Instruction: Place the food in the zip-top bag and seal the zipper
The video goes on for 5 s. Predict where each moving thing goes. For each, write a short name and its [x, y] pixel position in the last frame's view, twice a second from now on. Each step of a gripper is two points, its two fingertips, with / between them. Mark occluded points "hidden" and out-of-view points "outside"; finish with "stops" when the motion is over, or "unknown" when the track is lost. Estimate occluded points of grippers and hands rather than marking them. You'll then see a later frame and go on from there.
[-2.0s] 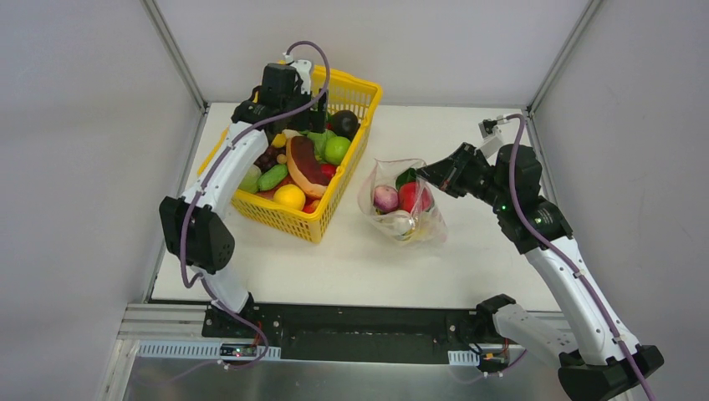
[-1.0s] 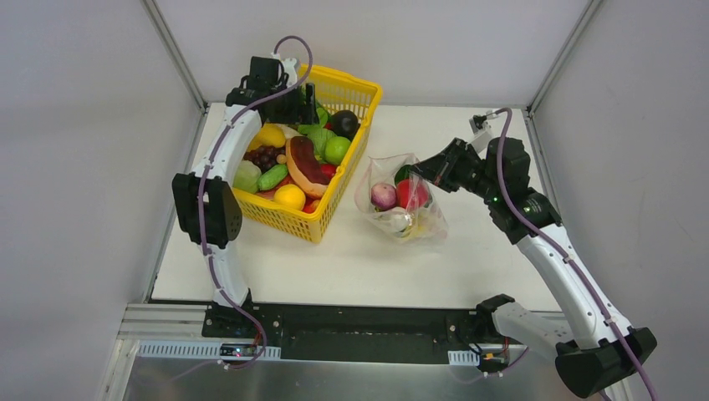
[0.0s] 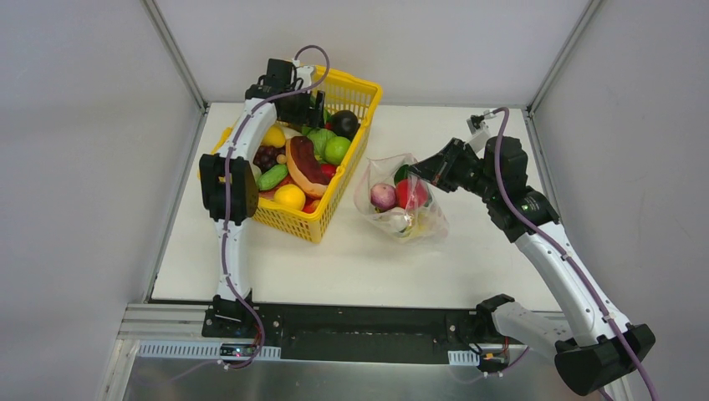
green star fruit: [314, 122] [314, 120] [315, 120] [315, 121] [315, 122] [315, 121] [316, 117] [315, 111] [345, 134] [382, 178] [377, 205]
robot's left gripper: [303, 121]/[326, 125] [306, 122]/[319, 125] [292, 94]/[313, 98] [304, 119]/[326, 124] [306, 118]/[328, 125] [309, 122]/[324, 126] [313, 125]/[319, 127] [305, 111]/[312, 113] [343, 146]/[349, 151] [377, 185]/[382, 190] [371, 175]/[391, 196]

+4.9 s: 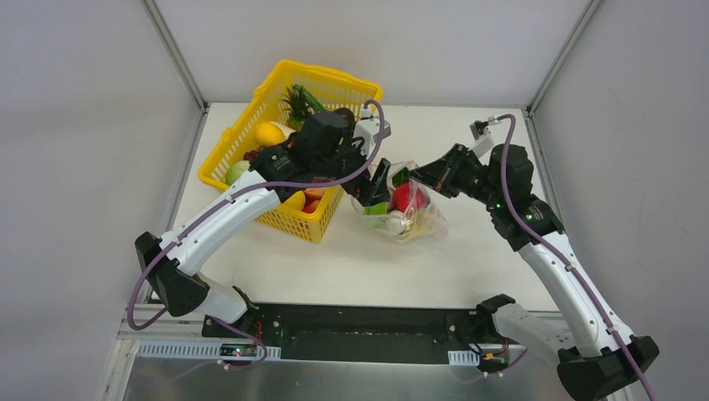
green star fruit: [377, 205] [379, 208] [380, 210] [383, 212] [399, 203] [397, 198] [393, 197] [389, 195] stops
clear zip-top bag with vegetables: [401, 204] [402, 206] [403, 206] [405, 206] [408, 200] [402, 192] [395, 192] [393, 191] stops
robot's left gripper: [373, 177]/[392, 197] [346, 153]/[375, 174] [373, 174]/[385, 185] [383, 182]/[383, 182] [390, 169]/[390, 169] [389, 160]/[389, 160] [382, 158]/[382, 158] [376, 156]/[376, 156] stops
robot's right gripper: [410, 172]/[411, 172] [414, 173]/[414, 173] [416, 177]/[416, 177] [416, 181]/[417, 181] [427, 194]/[443, 187] [438, 214]/[460, 198] [424, 225]/[442, 210] [417, 225]/[430, 212] [418, 218]/[429, 208] [416, 210]/[422, 204] [419, 206]/[425, 198]

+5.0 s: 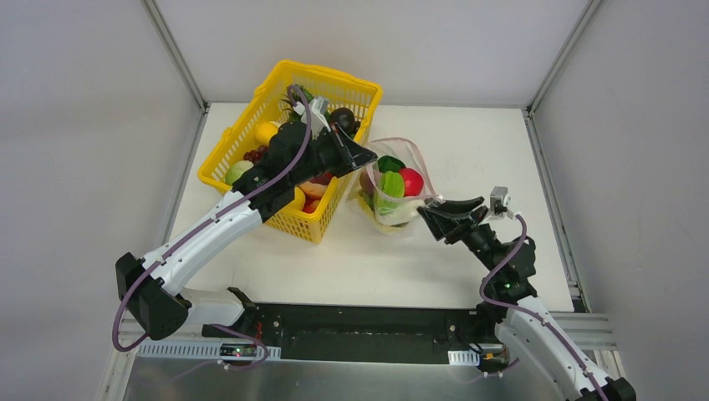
green star fruit: [389, 192] [388, 192] [387, 192] [386, 193] [385, 193] [384, 193] [383, 192] [382, 192] [381, 192] [382, 198] [374, 220]
clear zip-top bag with vegetables: [393, 186] [392, 186] [391, 186] [391, 188] [390, 188] [390, 188] [390, 188] [389, 187] [389, 187] [396, 193] [397, 217]
robot's left gripper: [376, 154]/[376, 154] [374, 153]/[374, 153] [373, 153]/[373, 153] [371, 155]/[371, 155] [370, 155]/[370, 155] [369, 155]/[369, 155] [368, 153]/[368, 153] [366, 152]/[366, 152] [366, 152]/[366, 152] [337, 153]/[363, 145] [335, 146]/[361, 163]
robot's right gripper: [419, 205]/[425, 198] [420, 203]/[433, 192] [419, 200]/[430, 191] [422, 197]/[429, 190] [419, 201]/[426, 194] [420, 203]/[428, 194] [424, 201]/[426, 199] [422, 204]/[427, 200] [424, 201]/[424, 201] [424, 192]/[424, 192] [412, 213]/[412, 213]

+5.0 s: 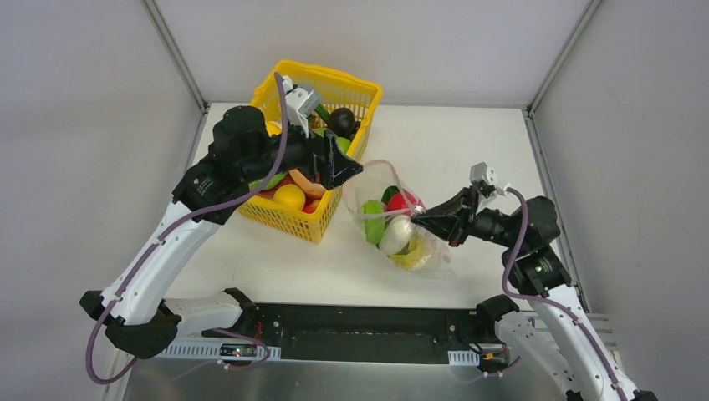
green star fruit: [373, 222] [367, 258] [361, 251] [362, 255] [362, 255] [363, 256] [365, 259] [364, 261] [369, 265] [366, 259] [368, 258]
clear zip-top bag with vegetables: [397, 219] [389, 252] [391, 255] [391, 257] [390, 257] [390, 257] [389, 258] [387, 257] [380, 251] [382, 249] [388, 249]
robot's left gripper: [338, 146]/[363, 165] [356, 154]/[373, 184] [402, 173]/[413, 201] [409, 194]/[413, 215] [417, 204]/[418, 212] [417, 211]/[417, 212] [402, 212]/[403, 214] [396, 215]/[396, 216] [405, 214]/[405, 216] stops
robot's right gripper: [411, 216]/[411, 216] [403, 218]/[403, 218] [403, 219]/[403, 219] [405, 221]/[405, 221] [405, 222]/[405, 222] [406, 221]/[406, 221] [407, 218]/[407, 218] [407, 221]/[407, 219] [405, 217]/[406, 212] [405, 239]/[405, 207] [405, 219]/[405, 219]

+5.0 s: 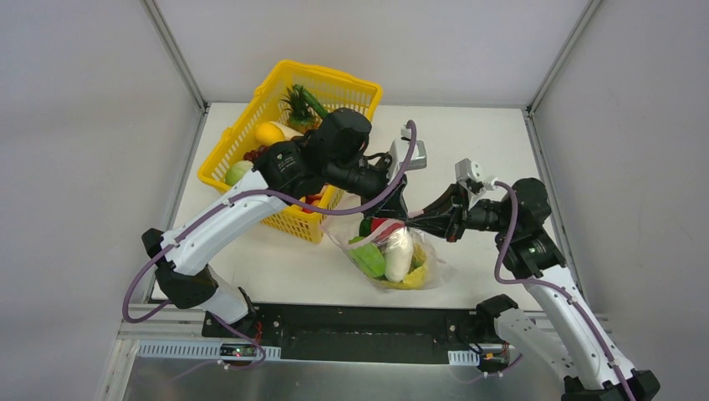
green star fruit: [368, 258] [362, 250] [354, 242] [362, 241] [370, 241] [371, 239] [376, 238] [379, 235] [380, 234] [380, 233] [389, 201]
clear zip-top bag with vegetables: [388, 249] [381, 245] [368, 240] [368, 243] [374, 242] [377, 241] [383, 239] [386, 237] [386, 236] [387, 236] [397, 208]
robot's left gripper: [410, 216]/[410, 217] [381, 214]/[382, 215] [363, 211]/[364, 213] [378, 212]/[378, 214] [386, 212]/[386, 213] [387, 211]/[388, 213] [370, 212]/[370, 214] [342, 208]/[343, 209] [342, 206]/[343, 208] [339, 196]/[352, 216] [318, 174]/[346, 198]
robot's right gripper: [405, 219]/[405, 219] [410, 212]/[410, 212] [411, 209]/[415, 198] [401, 219]/[406, 186] [389, 227]/[389, 206] [388, 215]/[388, 215] [395, 213]/[395, 213] [398, 211]/[398, 211] [399, 210]/[399, 210] [399, 211]/[399, 211] [412, 185]/[412, 185]

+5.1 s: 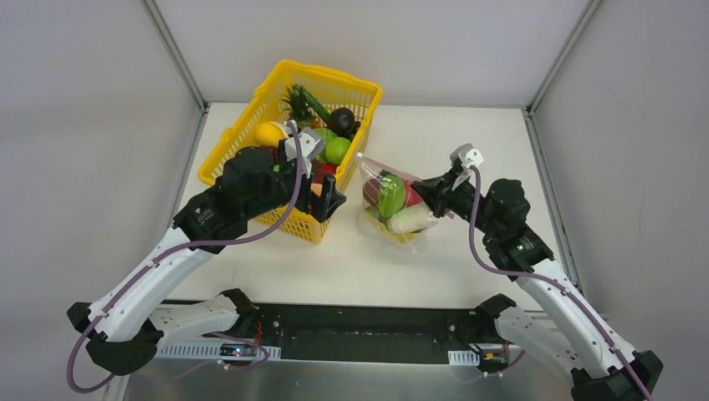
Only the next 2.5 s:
green star fruit: [391, 195] [401, 166] [386, 210] [363, 255] stops
clear zip-top bag with vegetables: [399, 203] [409, 176] [397, 201] [381, 230] stops
robot's left gripper: [318, 173]/[346, 196] [314, 170]/[344, 190] [308, 169]/[340, 187] [309, 169]/[341, 186] [273, 166]/[310, 171] [248, 177]/[284, 169]
robot's right gripper: [413, 182]/[413, 182] [421, 154]/[421, 154] [402, 208]/[403, 207] [400, 226]/[405, 218] [418, 192]/[448, 187] [450, 176]/[478, 188]

